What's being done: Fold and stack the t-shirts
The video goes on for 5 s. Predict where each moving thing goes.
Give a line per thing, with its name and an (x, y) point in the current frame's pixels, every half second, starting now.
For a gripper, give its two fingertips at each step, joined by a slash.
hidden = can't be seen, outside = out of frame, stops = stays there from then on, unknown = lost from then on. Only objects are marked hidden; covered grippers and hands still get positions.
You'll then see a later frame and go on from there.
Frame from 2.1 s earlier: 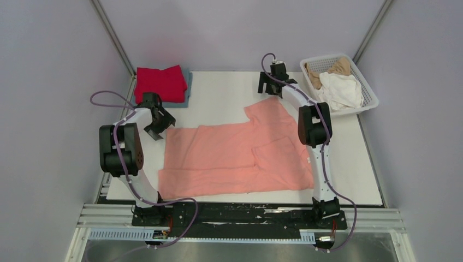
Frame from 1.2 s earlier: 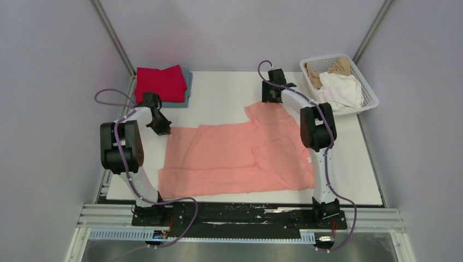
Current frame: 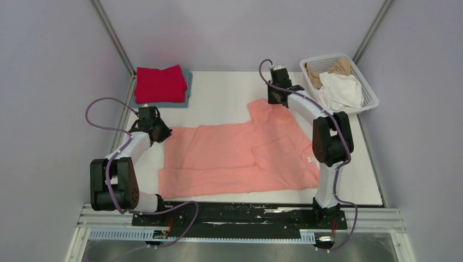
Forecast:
salmon pink t-shirt: (243, 154) (244, 157) (243, 161) (243, 167) (243, 168) (243, 169) (242, 167) (234, 156) (231, 139) stops
robot's left gripper: (171, 133)/(171, 133) (172, 145)/(172, 145) (166, 152)/(166, 152) (165, 160)/(165, 160) (162, 163)/(162, 163) (154, 165)/(164, 147) (187, 159)/(204, 149) (191, 166)/(207, 158) (212, 173)/(229, 166) (231, 183)/(250, 184) (211, 184)/(231, 185)
robot's right gripper: (271, 100)/(272, 100) (279, 115)/(279, 115) (291, 124)/(291, 124) (295, 131)/(296, 131) (297, 143)/(300, 144) (286, 159)/(308, 164) (275, 167)/(293, 176) (269, 128)/(285, 139) (245, 84)/(257, 94) (235, 78)/(247, 87) (247, 81)/(263, 87)

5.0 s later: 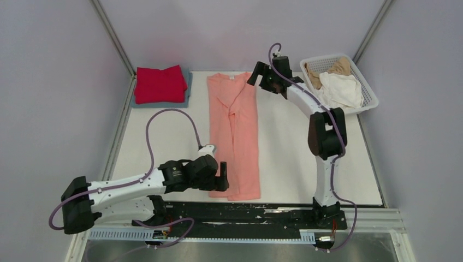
salmon pink t-shirt: (234, 136) (234, 136) (234, 136) (234, 136) (232, 140) (231, 132) (231, 121) (231, 117) stops
robot's left gripper: (209, 184)/(228, 185) (201, 187)/(220, 187) (208, 189)/(215, 189) (212, 191)/(212, 191) (207, 195)/(207, 195) (213, 179)/(213, 179) (212, 135)/(212, 135) (211, 123)/(211, 123) (201, 124)/(218, 117) (197, 146)/(214, 139) (203, 154)/(216, 147)
robot's right gripper: (248, 82)/(264, 88) (248, 157)/(267, 157) (251, 196)/(269, 194) (253, 198)/(260, 198) (258, 201)/(259, 201) (252, 181)/(253, 181) (252, 135)/(252, 135) (252, 123)/(252, 123) (243, 117)/(259, 119) (247, 136)/(264, 138) (250, 148)/(257, 151)

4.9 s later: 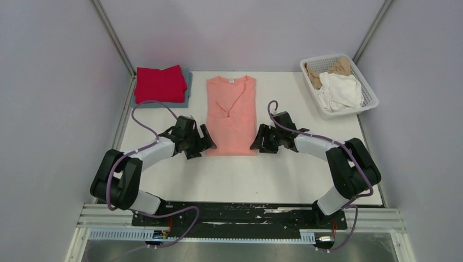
salmon pink t-shirt: (231, 117) (231, 117) (232, 118) (234, 129) (236, 139) (237, 136) stops
robot's left gripper: (201, 155)/(216, 147) (207, 155)/(215, 150) (209, 153)/(209, 153) (204, 165)/(204, 165) (199, 155)/(199, 155) (206, 128)/(206, 128) (214, 116)/(214, 116) (219, 110)/(219, 110) (222, 109)/(222, 109) (217, 109)/(229, 106) (223, 101)/(237, 98)
robot's right gripper: (250, 148)/(259, 151) (250, 154)/(255, 156) (249, 153)/(250, 153) (245, 168)/(246, 168) (248, 170)/(248, 170) (258, 144)/(258, 143) (262, 135)/(263, 135) (264, 125)/(264, 126) (265, 121)/(266, 121) (264, 117)/(276, 123) (250, 113)/(264, 117)

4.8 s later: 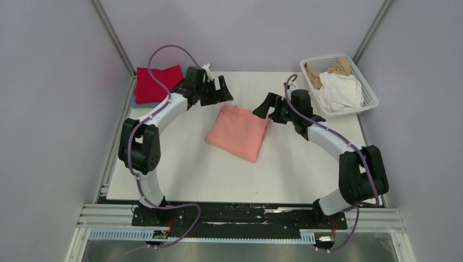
salmon pink t-shirt: (238, 134) (238, 134) (241, 135) (243, 136) (243, 137) (243, 137) (244, 137) (247, 136) (240, 130) (210, 106) (186, 81)
robot's left gripper: (217, 102)/(233, 99) (230, 111)/(244, 107) (225, 115)/(240, 111) (218, 116)/(235, 112) (223, 152)/(238, 150) (217, 150)/(233, 148) (209, 135)/(226, 131) (224, 134)/(233, 133) (227, 129)/(227, 129) (197, 98)/(197, 98) (173, 69)/(173, 69)
robot's right gripper: (254, 112)/(269, 116) (249, 115)/(262, 120) (248, 114)/(262, 118) (254, 107)/(271, 109) (251, 149)/(263, 153) (258, 147)/(272, 150) (262, 140)/(278, 142) (263, 142)/(280, 144) (267, 142)/(284, 142) (270, 143)/(288, 142) (271, 144)/(290, 145)

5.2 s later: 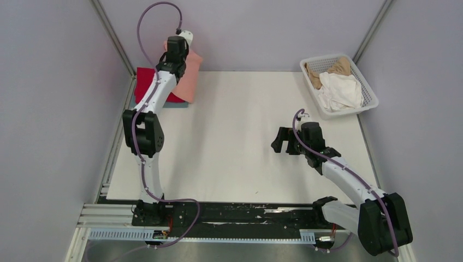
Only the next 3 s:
salmon pink t-shirt: (182, 74) (178, 73) (171, 74) (167, 77) (165, 80) stops
robot's left gripper: (173, 59)/(173, 59) (169, 59)/(169, 59) (159, 59)/(159, 59) (149, 69)/(149, 69) (134, 73)/(153, 73) (142, 68)/(160, 62) (188, 131)/(207, 129)
robot's right gripper: (272, 145)/(290, 145) (272, 145)/(291, 145) (272, 144)/(291, 145) (273, 144)/(292, 145) (273, 144)/(292, 146) (275, 141)/(295, 143) (282, 135)/(301, 140)

